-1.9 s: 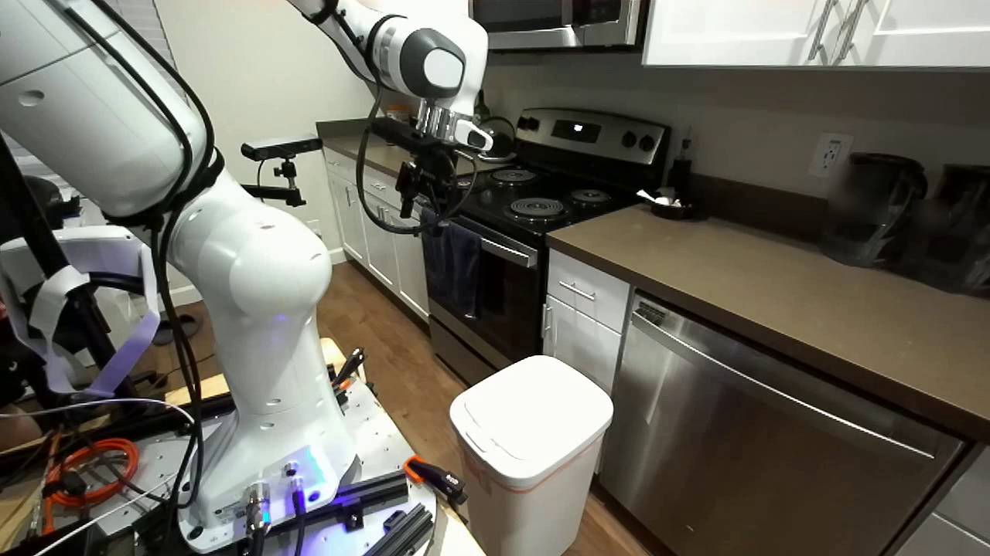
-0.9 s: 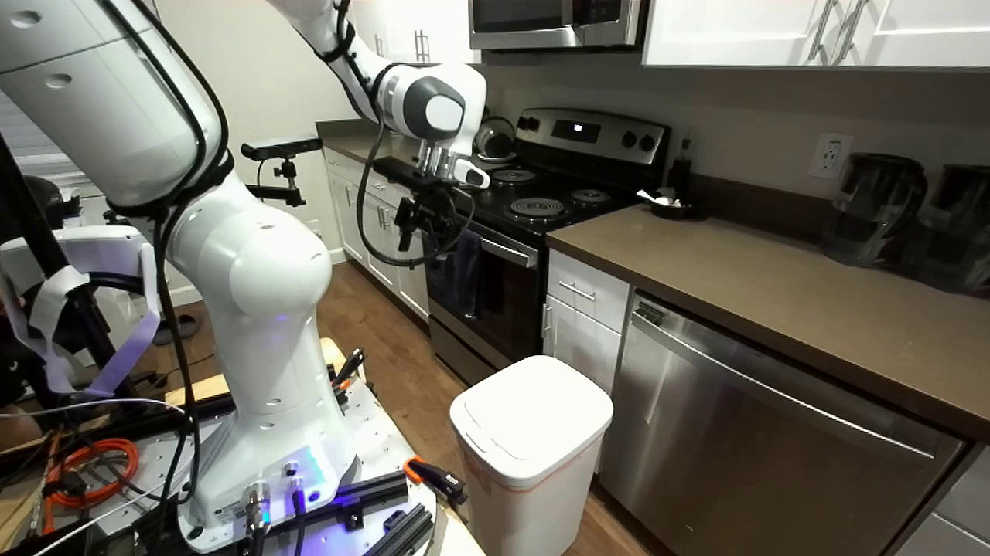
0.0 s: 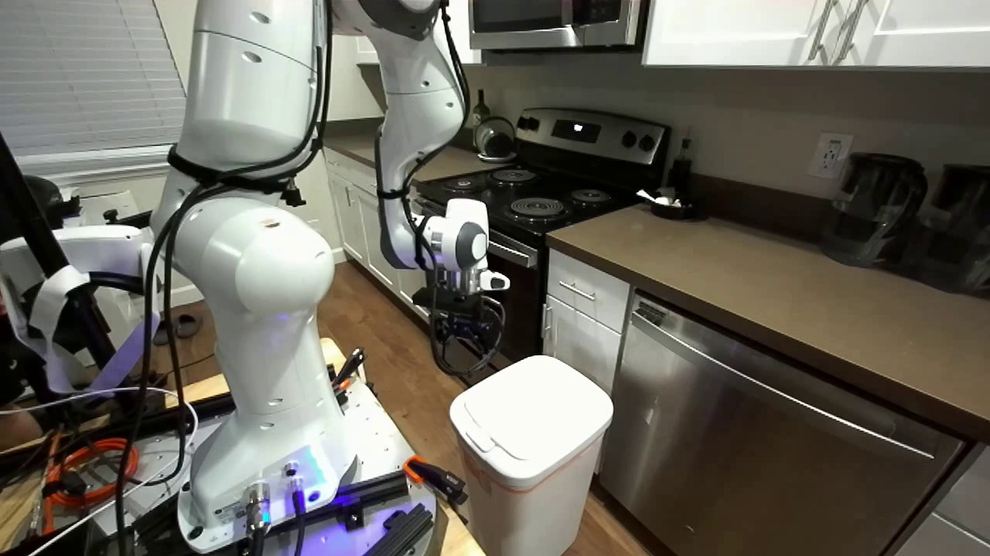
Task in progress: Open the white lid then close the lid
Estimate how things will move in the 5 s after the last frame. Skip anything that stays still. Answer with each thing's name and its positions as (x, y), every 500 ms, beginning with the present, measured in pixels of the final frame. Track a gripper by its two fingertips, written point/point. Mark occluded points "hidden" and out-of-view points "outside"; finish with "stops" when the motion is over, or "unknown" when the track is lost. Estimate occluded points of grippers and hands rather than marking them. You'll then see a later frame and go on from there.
white trash can lid: (534, 408) (534, 408) (534, 408) (534, 408) (534, 408) (534, 403) (535, 391) (554, 373) (575, 354) stops
gripper: (481, 369)/(448, 360) (497, 388)/(466, 378) (494, 420)/(466, 407) (494, 434)/(474, 424) (486, 437)/(480, 433) (479, 446)/(478, 445) (479, 442)/(477, 441) (478, 396)/(477, 395) (486, 358)/(484, 358) (503, 360)/(501, 360) (516, 352)/(514, 352)

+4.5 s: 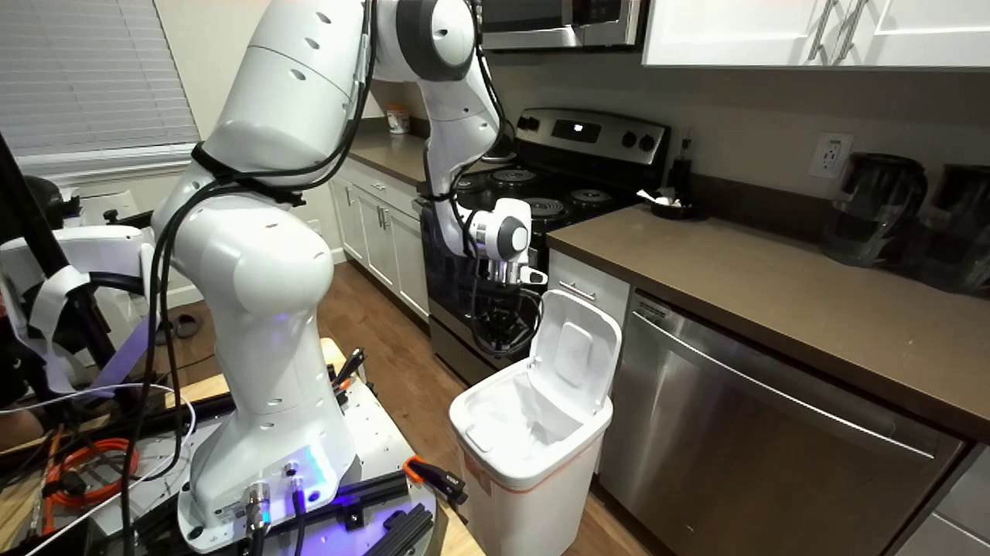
gripper: (501, 359)/(499, 359) (515, 354)/(513, 353) (523, 334)/(522, 334) (530, 321)/(528, 321) (540, 302)/(538, 302) (553, 297)/(551, 296) (561, 290)/(559, 290) (568, 286)/(566, 286) (574, 305)/(572, 305) (571, 302)/(569, 302) (570, 285)/(568, 285)

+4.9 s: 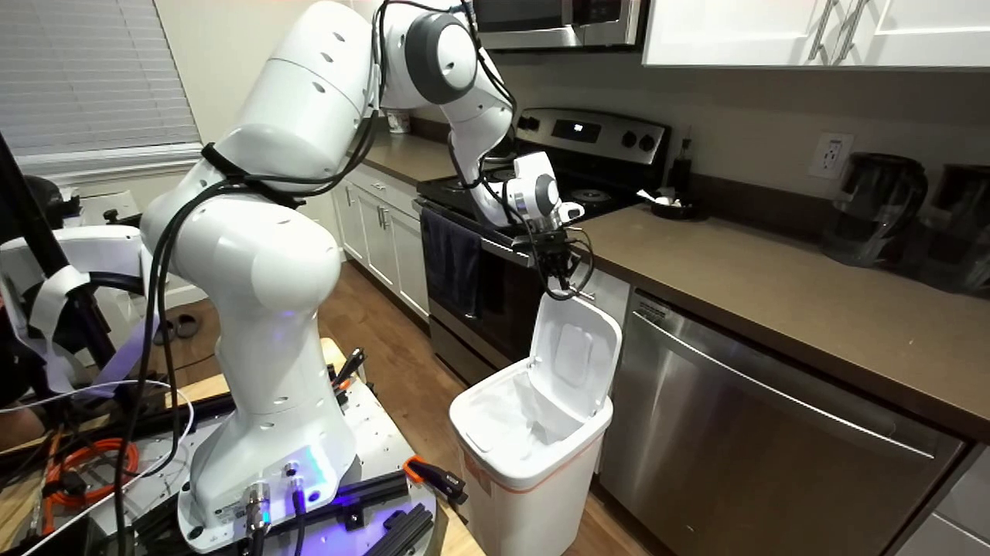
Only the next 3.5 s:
white trash can lid: (575, 354) (575, 354) (574, 354) (556, 362) (542, 376) (536, 398) (534, 408) (534, 408)
gripper: (568, 288)/(566, 288) (577, 286)/(575, 286) (580, 306)/(578, 306) (566, 319)/(564, 319) (532, 374)/(530, 373) (526, 416)/(524, 415) (514, 423)/(512, 421) (484, 400)/(482, 398)

